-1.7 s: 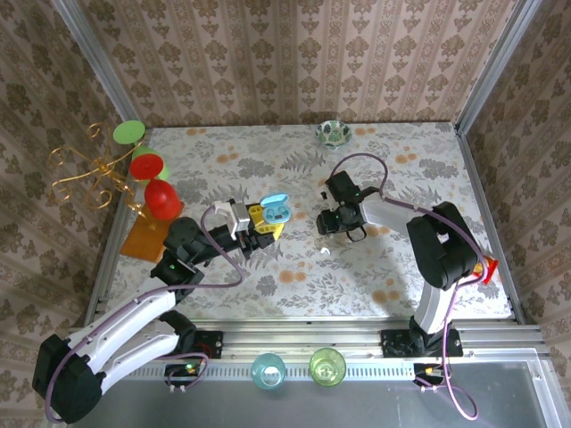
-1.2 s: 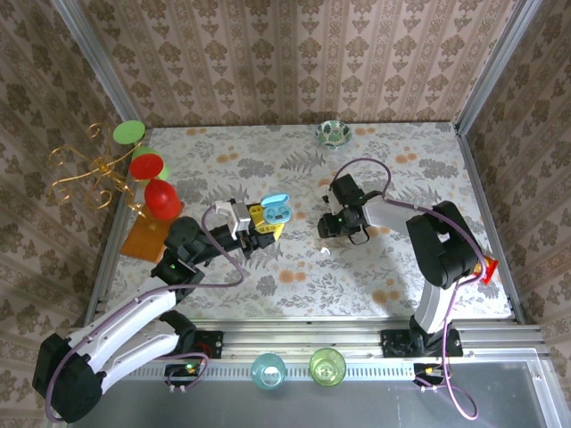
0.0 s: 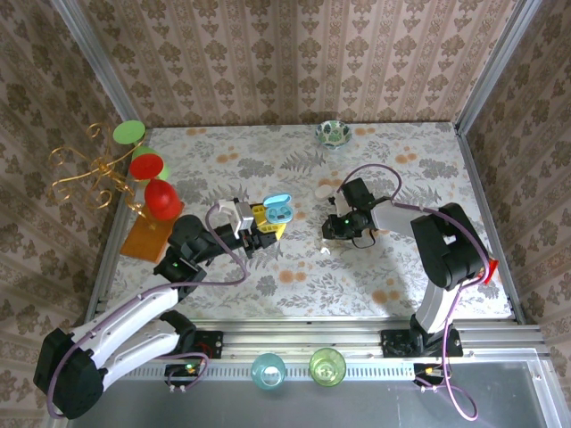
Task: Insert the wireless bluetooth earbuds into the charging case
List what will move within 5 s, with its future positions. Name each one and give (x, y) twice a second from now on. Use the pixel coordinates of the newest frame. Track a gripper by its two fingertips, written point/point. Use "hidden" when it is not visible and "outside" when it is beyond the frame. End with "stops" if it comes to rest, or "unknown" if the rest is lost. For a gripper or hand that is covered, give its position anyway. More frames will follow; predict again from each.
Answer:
robot's right gripper: (324, 234)/(328, 234) (330, 233)/(334, 233) (349, 240)/(354, 239) (354, 234)/(357, 234) (352, 236)/(355, 235) (353, 222)/(355, 221) (338, 207)/(340, 207) (308, 208)/(310, 207) (299, 208)/(300, 207) (297, 201)/(298, 200) (291, 206)/(292, 204)

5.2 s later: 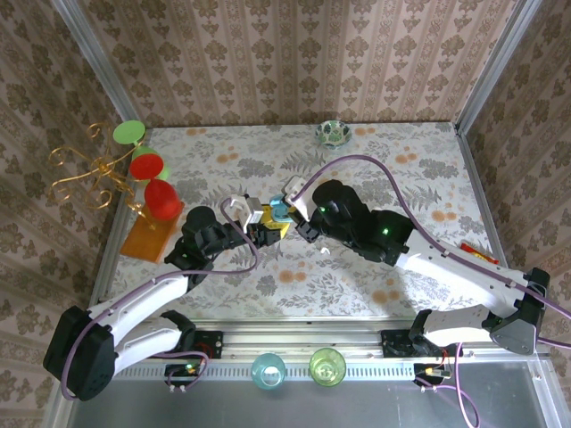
robot's right gripper: (292, 207)/(293, 206) (291, 213)/(294, 208) (286, 220)/(296, 205) (323, 196)/(345, 184) (302, 212)/(320, 211) (252, 228)/(267, 225) (246, 228)/(260, 225) (251, 232)/(264, 228) (268, 233)/(279, 229) (272, 232)/(283, 228) (277, 229)/(282, 227)

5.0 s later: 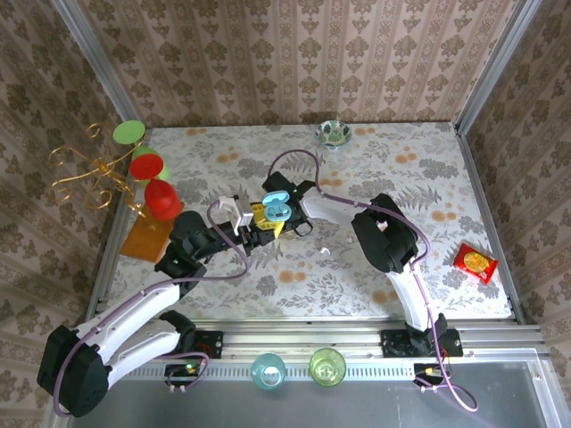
robot's right gripper: (277, 229)/(282, 227) (318, 237)/(324, 236) (309, 239)/(321, 238) (303, 244)/(315, 242) (301, 238)/(312, 234) (302, 245)/(312, 240) (304, 243)/(315, 237) (302, 246)/(309, 241) (306, 248)/(313, 243) (311, 245)/(315, 243) (317, 231)/(321, 231)

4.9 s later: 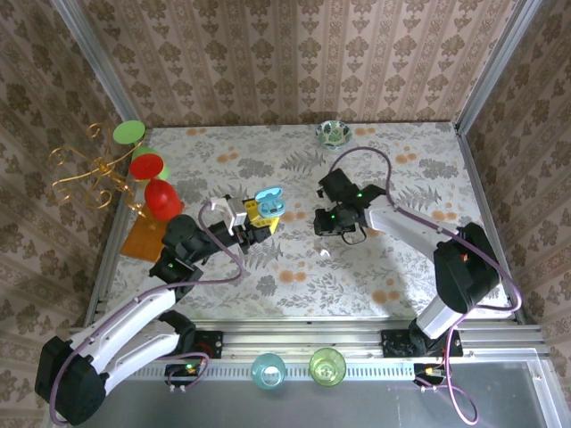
blue earbud: hidden (316, 236) (316, 226) (316, 217) (298, 213) (279, 208) (270, 208) (269, 208) (269, 208) (270, 208) hidden
robot's right gripper: (318, 230)/(322, 230) (314, 231)/(317, 232) (314, 227)/(316, 229) (317, 211)/(318, 213) (299, 198)/(300, 199) (279, 201)/(281, 201) (272, 203)/(275, 203) (271, 205)/(275, 205) (273, 205)/(276, 205) (272, 205)/(279, 204) (279, 203)/(291, 200)

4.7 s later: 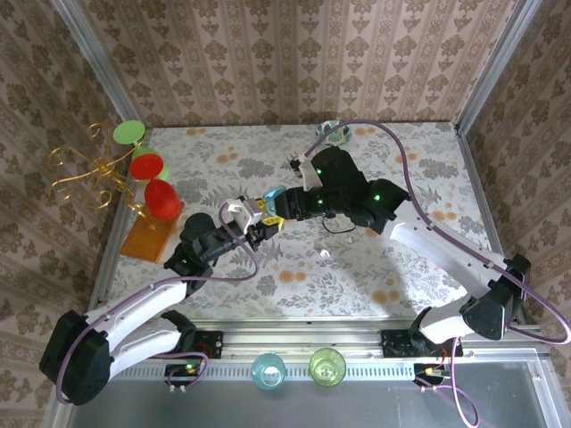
blue charging case: (276, 200) (277, 204) (278, 209) (279, 205) (279, 197) (279, 190) (279, 187) (337, 170) (352, 185) (359, 189) (361, 188)
robot's left gripper: (276, 205)/(282, 214) (276, 204)/(282, 213) (277, 208)/(283, 218) (277, 206)/(283, 216) (279, 195)/(285, 205) (279, 192)/(286, 202) (275, 181)/(289, 200) (278, 186)/(298, 216) (290, 197)/(308, 224) (294, 191)/(311, 218) (297, 188)/(314, 216)
robot's right gripper: (276, 205)/(285, 204) (283, 197)/(295, 193) (274, 188)/(295, 184) (290, 188)/(306, 191) (283, 195)/(287, 205) (280, 192)/(282, 201) (283, 184)/(284, 189) (337, 169)/(340, 174) (352, 180)/(356, 184) (359, 181)/(376, 192) (375, 199)/(395, 207)

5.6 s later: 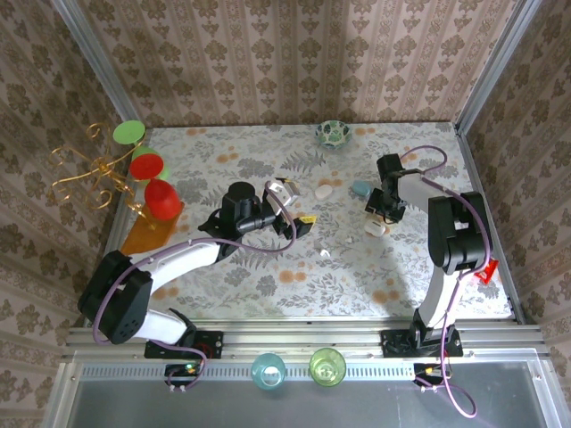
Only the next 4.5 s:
white charging case: (375, 228) (370, 232) (367, 235) (367, 235) (368, 235) (368, 235) (368, 235) (366, 213) (358, 190) (352, 180)
robot's left gripper: (297, 188)/(314, 216) (300, 188)/(317, 216) (302, 188)/(319, 216) (302, 187)/(319, 214) (302, 187)/(319, 214) (302, 187)/(319, 214) (302, 187)/(319, 214) (306, 188)/(323, 216) (327, 181)/(343, 206) (342, 173)/(354, 190)
robot's right gripper: (373, 211)/(388, 217) (362, 217)/(381, 224) (358, 231)/(375, 234) (361, 235)/(375, 236) (359, 233)/(377, 235) (360, 231)/(378, 232) (362, 228)/(376, 229) (362, 214)/(374, 215) (358, 174)/(368, 179) (354, 165)/(361, 170)

